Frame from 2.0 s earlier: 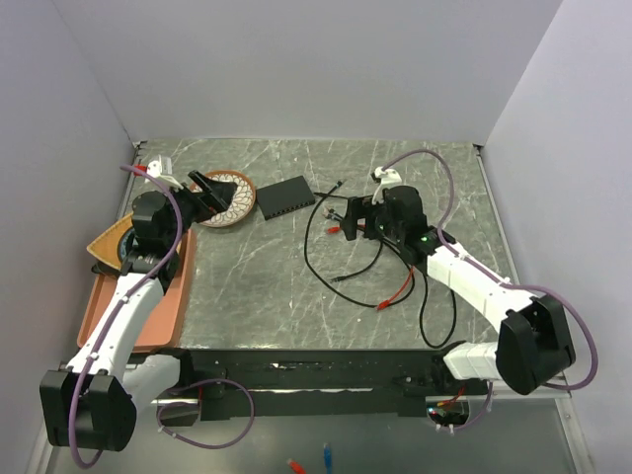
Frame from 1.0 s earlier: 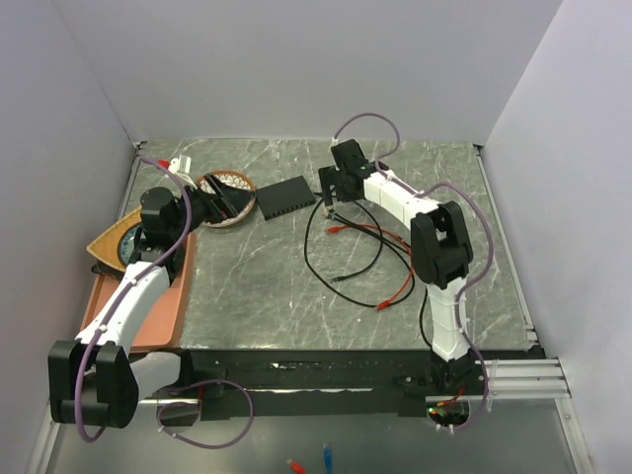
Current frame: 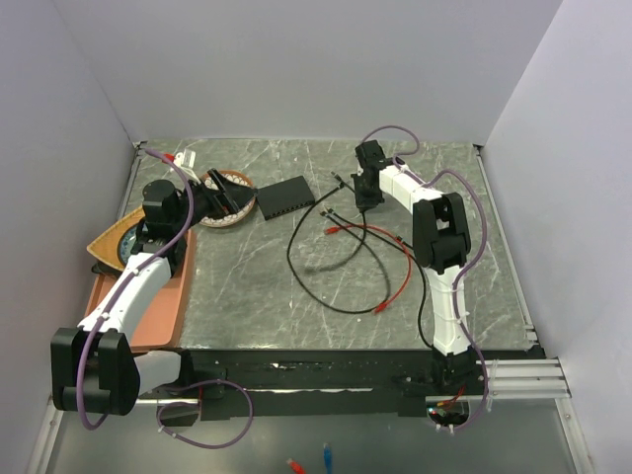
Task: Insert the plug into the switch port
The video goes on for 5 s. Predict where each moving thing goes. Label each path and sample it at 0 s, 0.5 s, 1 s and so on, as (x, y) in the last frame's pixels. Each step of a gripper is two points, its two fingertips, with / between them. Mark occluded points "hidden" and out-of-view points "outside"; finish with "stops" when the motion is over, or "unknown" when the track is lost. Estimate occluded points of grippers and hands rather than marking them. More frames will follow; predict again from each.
short black cable with plug: (347, 230) (359, 197) (346, 218) (334, 243) (325, 288) (325, 289) (325, 289) (297, 303) (306, 303) (318, 303) (327, 304)
robot's left gripper: (238, 195)/(257, 190) (237, 195)/(256, 190) (237, 194)/(256, 188) (236, 195)/(254, 188) (235, 197)/(254, 190) (236, 204)/(255, 195) (235, 207)/(254, 196) (233, 203)/(252, 193) (230, 194)/(249, 190) (251, 195)/(268, 202) (272, 202)/(285, 220)
robot's right gripper: (362, 211)/(362, 211) (380, 179)/(380, 179) (407, 160)/(407, 160) (338, 223)/(338, 223) (323, 251)/(341, 239) (290, 250)/(305, 237) (282, 253)/(297, 240) (291, 242)/(291, 242) (300, 219)/(300, 219) (310, 239)/(310, 239) (314, 238)/(314, 238)

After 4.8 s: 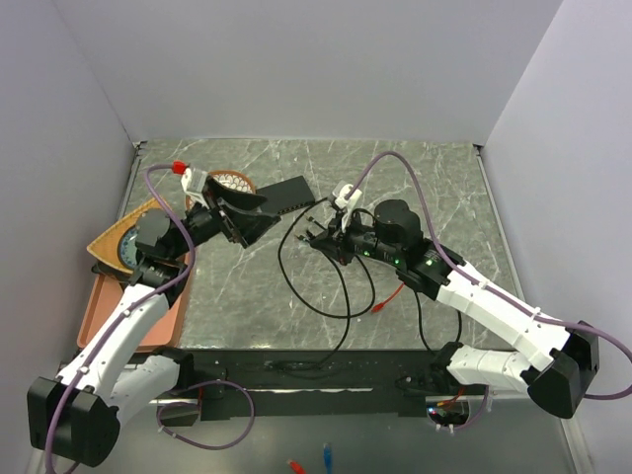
short black cable with plug: (325, 308) (330, 295) (320, 283) (312, 272) (308, 272) (307, 271) (315, 270) (318, 270) (320, 271) (325, 266) (324, 262)
robot's left gripper: (265, 197)/(279, 214) (278, 196)/(293, 210) (285, 189)/(303, 193) (297, 201)/(313, 201) (312, 204)/(314, 204) (308, 199)/(309, 199) (309, 202)/(310, 202) (310, 203)/(310, 204) (312, 206)/(312, 206) (311, 202)/(315, 208) (299, 187)/(313, 193)
robot's right gripper: (312, 240)/(313, 240) (322, 227)/(323, 226) (313, 223)/(314, 222) (316, 212)/(318, 211) (314, 215)/(315, 214) (311, 219)/(333, 204) (313, 228)/(332, 205) (306, 232)/(315, 216) (309, 226)/(315, 215) (317, 218)/(317, 218) (318, 209)/(318, 209)

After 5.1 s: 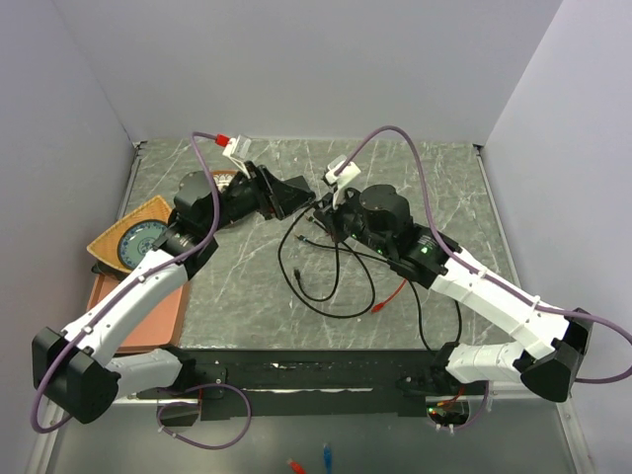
short black cable with plug: (323, 261) (326, 256) (321, 258) (310, 250) (307, 254) (312, 255) (311, 255) (310, 257) (318, 258) (338, 254) (365, 247)
robot's left gripper: (301, 188)/(314, 192) (304, 191)/(314, 193) (312, 192)/(314, 193) (310, 192)/(311, 192) (305, 195)/(305, 195) (306, 204)/(307, 205) (307, 204)/(307, 205) (308, 204)/(308, 204) (306, 198)/(310, 208) (275, 183)/(295, 191) (279, 175)/(309, 171)
robot's right gripper: (317, 210)/(317, 210) (322, 207)/(322, 207) (315, 213)/(315, 213) (304, 220)/(322, 205) (316, 216)/(326, 195) (310, 219)/(310, 209) (308, 223)/(307, 217) (306, 224)/(305, 221) (305, 222)/(305, 222) (343, 213)/(343, 213) (377, 207)/(378, 207)

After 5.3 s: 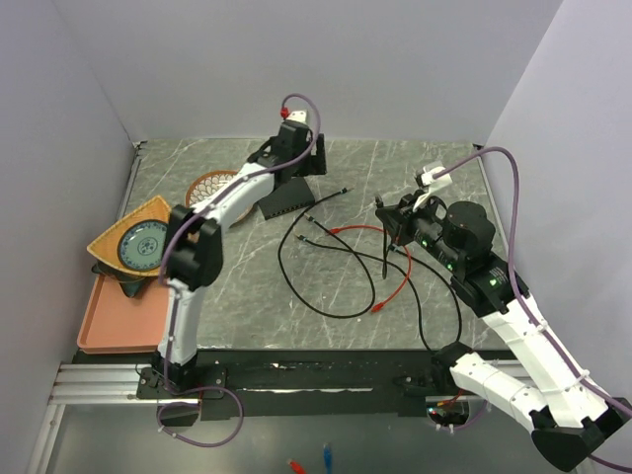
black network switch: (285, 197) (285, 197) (285, 197) (285, 206) (277, 226) (263, 252) (256, 260) stops
short black cable with plug: (384, 243) (384, 245) (383, 246) (382, 248) (384, 250) (387, 248) (384, 239) (356, 253) (334, 279) (331, 286) (334, 288)
long black cable: (324, 259) (324, 259) (324, 259) (325, 261) (329, 269) (332, 274) stops
robot's left gripper: (292, 168)/(322, 166) (275, 176)/(302, 175) (281, 182)/(307, 181) (284, 187)/(305, 185) (276, 204)/(296, 201) (258, 229)/(281, 225) (238, 223)/(268, 215) (225, 260)/(252, 248) (232, 257)/(257, 247) stops
robot's right gripper: (379, 209)/(380, 209) (375, 214)/(376, 213) (370, 216)/(371, 216) (370, 220)/(371, 220) (368, 224)/(369, 223) (370, 226)/(371, 225) (373, 203)/(374, 203) (322, 236)/(323, 235) (278, 291)/(279, 290) (270, 308)/(270, 307) (271, 297)/(271, 296)

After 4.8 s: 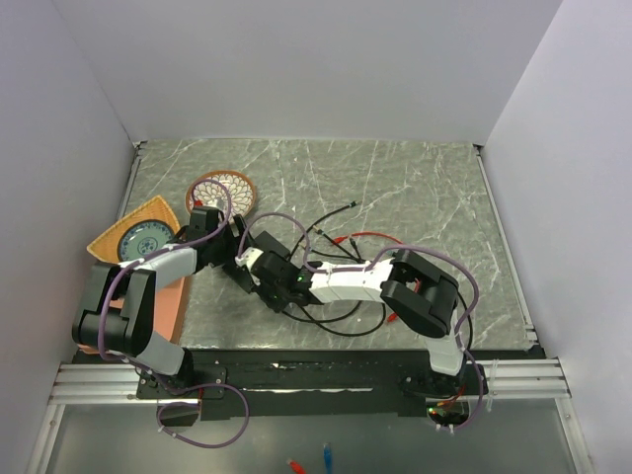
robot's left gripper: (232, 257)/(257, 247) (231, 252)/(256, 243) (232, 248)/(257, 240) (236, 247)/(259, 240) (239, 248)/(260, 241) stops
robot's right gripper: (270, 302)/(271, 301) (278, 284)/(279, 283) (286, 280)/(287, 280) (283, 287)/(284, 286) (281, 290)/(281, 289) (276, 290)/(277, 289) (273, 289)/(274, 288) (273, 287)/(274, 286) (272, 288)/(273, 287) stops

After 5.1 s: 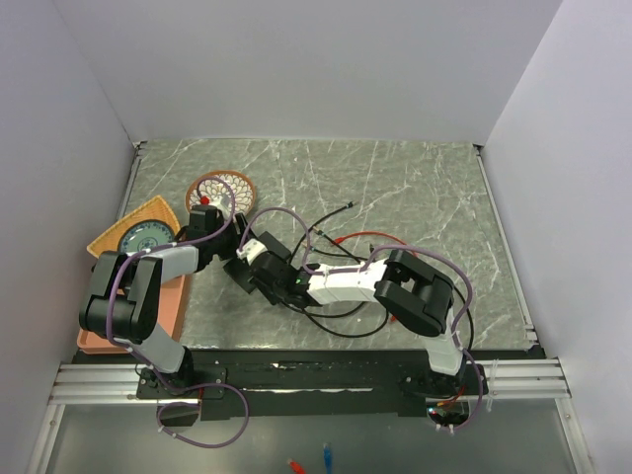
robot's left gripper: (243, 251)/(262, 244) (245, 251)/(259, 246) (244, 254)/(255, 250) (246, 252)/(256, 249) (238, 259)/(259, 252) (232, 263)/(258, 252) (220, 202)/(249, 192) (228, 169)/(252, 158) (244, 199)/(264, 186) stops
robot's right gripper: (268, 289)/(269, 289) (269, 289)/(270, 288) (269, 289)/(270, 288) (270, 290)/(271, 289) (271, 291)/(272, 290) (271, 290)/(283, 279) (272, 275)/(297, 253) (299, 240)/(328, 223) (303, 254)/(326, 237) (311, 252)/(326, 241) (314, 250)/(314, 250)

